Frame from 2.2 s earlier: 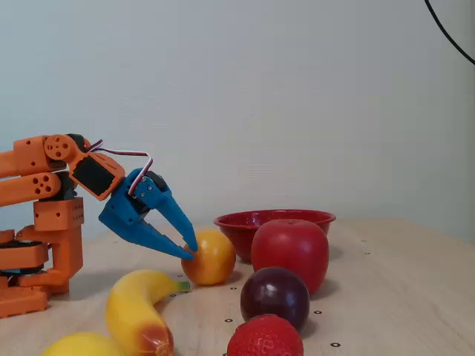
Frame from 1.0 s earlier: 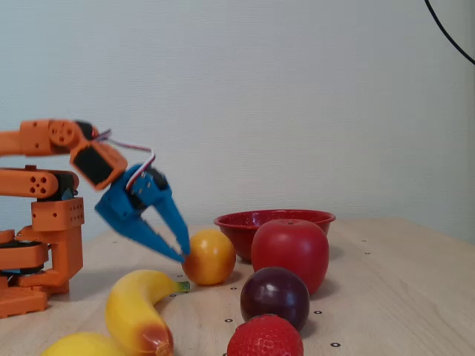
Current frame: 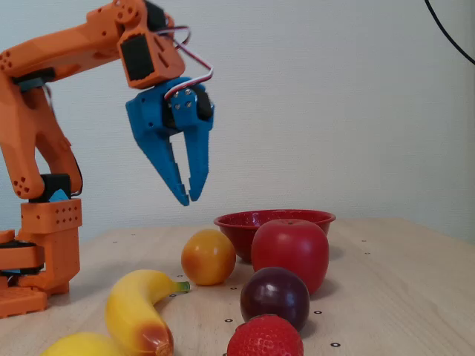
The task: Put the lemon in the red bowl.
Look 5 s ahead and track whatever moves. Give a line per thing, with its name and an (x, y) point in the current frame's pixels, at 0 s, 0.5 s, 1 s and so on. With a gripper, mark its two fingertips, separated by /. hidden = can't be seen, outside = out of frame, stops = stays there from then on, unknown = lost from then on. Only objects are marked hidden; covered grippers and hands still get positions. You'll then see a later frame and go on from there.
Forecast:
blue gripper: (186, 205)/(194, 200) (168, 235)/(178, 231) (140, 267)/(152, 264) (84, 279)/(99, 274) (29, 302)/(86, 294) (5, 323)/(153, 270) (3, 345)/(204, 255) (3, 355)/(210, 273) (3, 355)/(215, 294) (3, 355)/(219, 318) (5, 355)/(217, 339)

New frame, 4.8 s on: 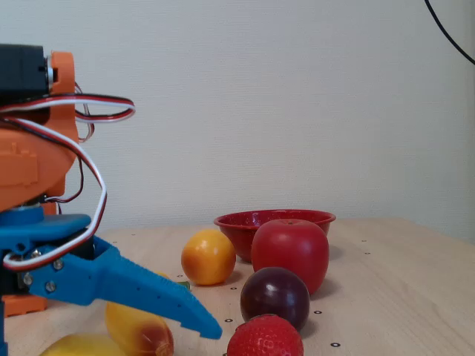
yellow lemon: (84, 354) (84, 354) (84, 354) (84, 354) (82, 354) (76, 354) (76, 354) (134, 220) (181, 163) (226, 140) (254, 171)
blue gripper: (4, 355)/(220, 337) (6, 355)/(212, 344) (8, 355)/(204, 350) (9, 355)/(191, 355) (9, 355)/(160, 355) (9, 355)/(144, 355) (9, 355)/(144, 355) (89, 251)/(200, 230) (150, 189)/(231, 167) (206, 161)/(259, 140) (241, 190)/(279, 167)

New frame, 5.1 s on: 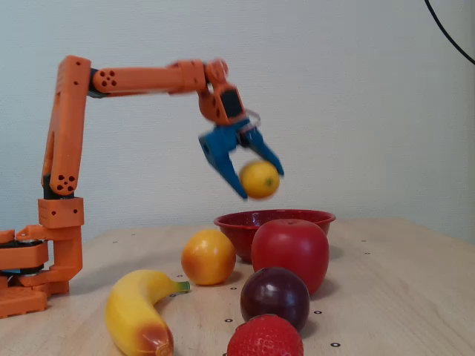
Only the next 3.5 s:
yellow lemon: (259, 179) (258, 225) (277, 230) (280, 230) stops
blue gripper: (246, 199)/(283, 175) (243, 242)/(285, 225) (251, 215)/(282, 193) (242, 164)/(253, 155) (205, 185)/(210, 178) (204, 228)/(207, 220) (196, 254)/(199, 246) (191, 260)/(194, 252)

